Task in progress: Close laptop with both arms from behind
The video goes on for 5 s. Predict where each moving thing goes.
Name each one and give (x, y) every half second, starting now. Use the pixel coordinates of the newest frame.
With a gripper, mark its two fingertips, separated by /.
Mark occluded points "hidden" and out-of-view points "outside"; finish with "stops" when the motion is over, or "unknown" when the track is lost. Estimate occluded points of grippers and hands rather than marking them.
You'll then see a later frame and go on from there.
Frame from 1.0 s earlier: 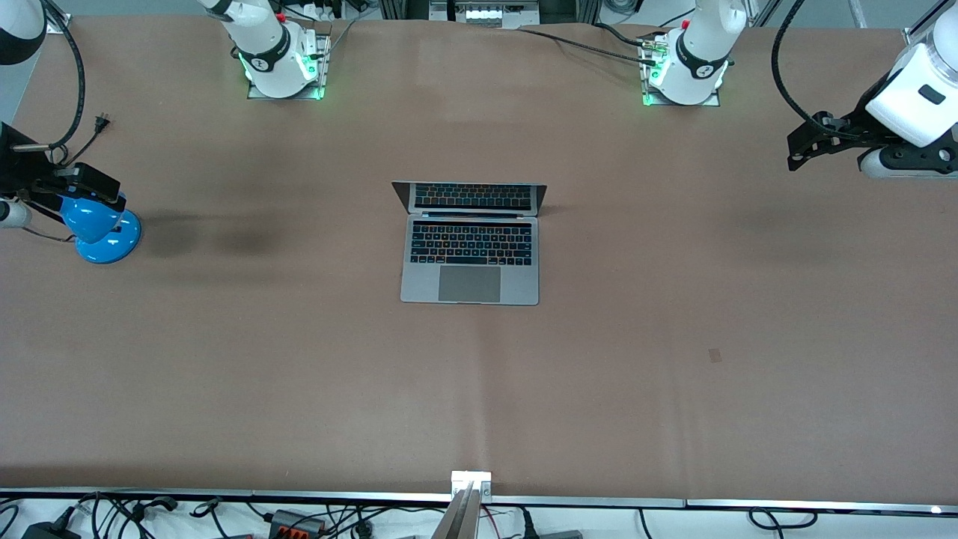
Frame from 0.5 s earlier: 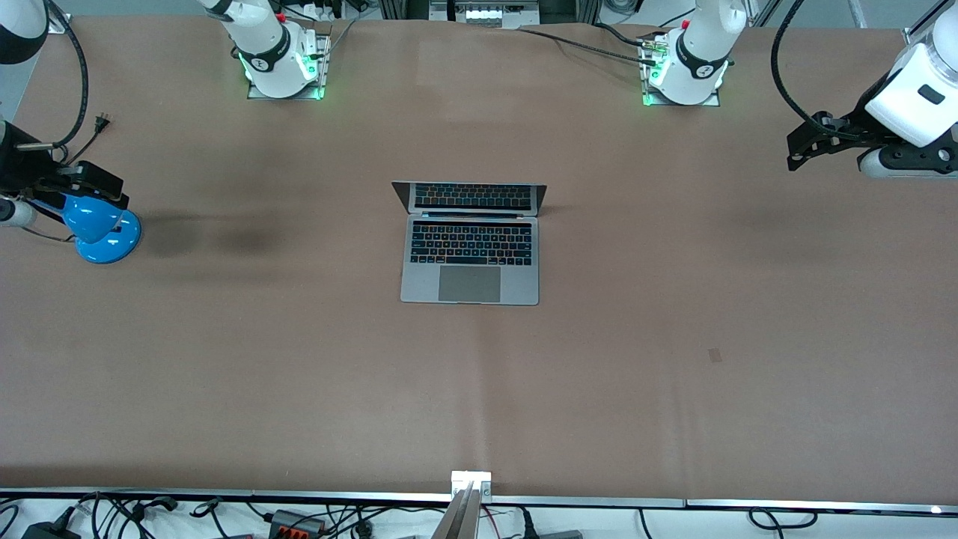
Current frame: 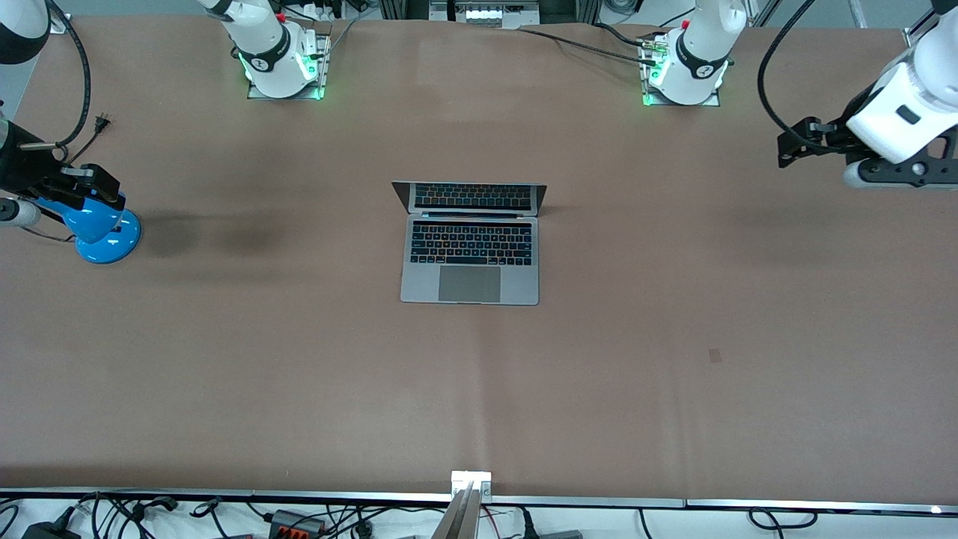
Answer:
robot's left gripper: (782, 162)/(845, 163) (762, 180)/(821, 183) (748, 149)/(765, 152) (691, 140)/(692, 140) (575, 121)/(575, 122) (532, 125)/(533, 125) (525, 134)/(525, 134) (513, 164)/(514, 164) (508, 179)/(509, 179) (517, 220)/(518, 220) (515, 248)/(515, 248)
robot's right gripper: (82, 205)/(122, 206) (105, 206)/(110, 206) (140, 192)/(140, 192) (215, 176)/(215, 176) (302, 165)/(303, 165) (382, 161)/(382, 160) (408, 169)/(408, 169) (418, 181)/(418, 181) (427, 210)/(427, 210) (422, 239)/(423, 238) (412, 261)/(413, 261)

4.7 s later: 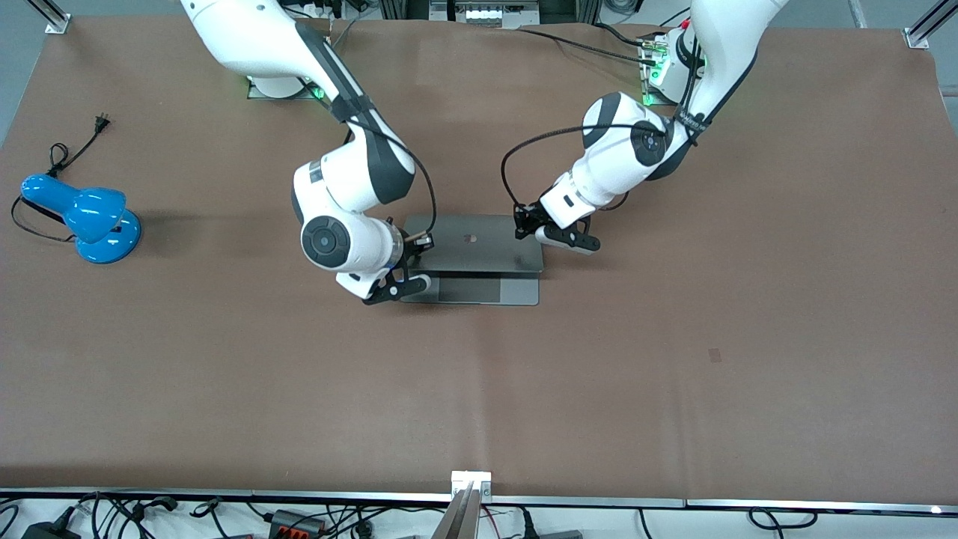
robot's left gripper: (515, 235)/(516, 235) (519, 265)/(519, 265) (515, 275)/(515, 275) (513, 277)/(514, 277) (515, 280)/(516, 280) (532, 260)/(532, 261) (613, 233)/(614, 234) (682, 218)/(695, 221) (706, 210)/(757, 218) (775, 205)/(835, 204) (782, 187)/(842, 189)
robot's right gripper: (416, 250)/(417, 250) (412, 268)/(413, 268) (414, 278)/(414, 278) (414, 280)/(414, 280) (415, 282)/(416, 282) (402, 279)/(403, 279) (341, 287)/(346, 286) (252, 286)/(294, 285) (147, 271)/(204, 276) (104, 265)/(161, 273) (47, 256)/(105, 261)

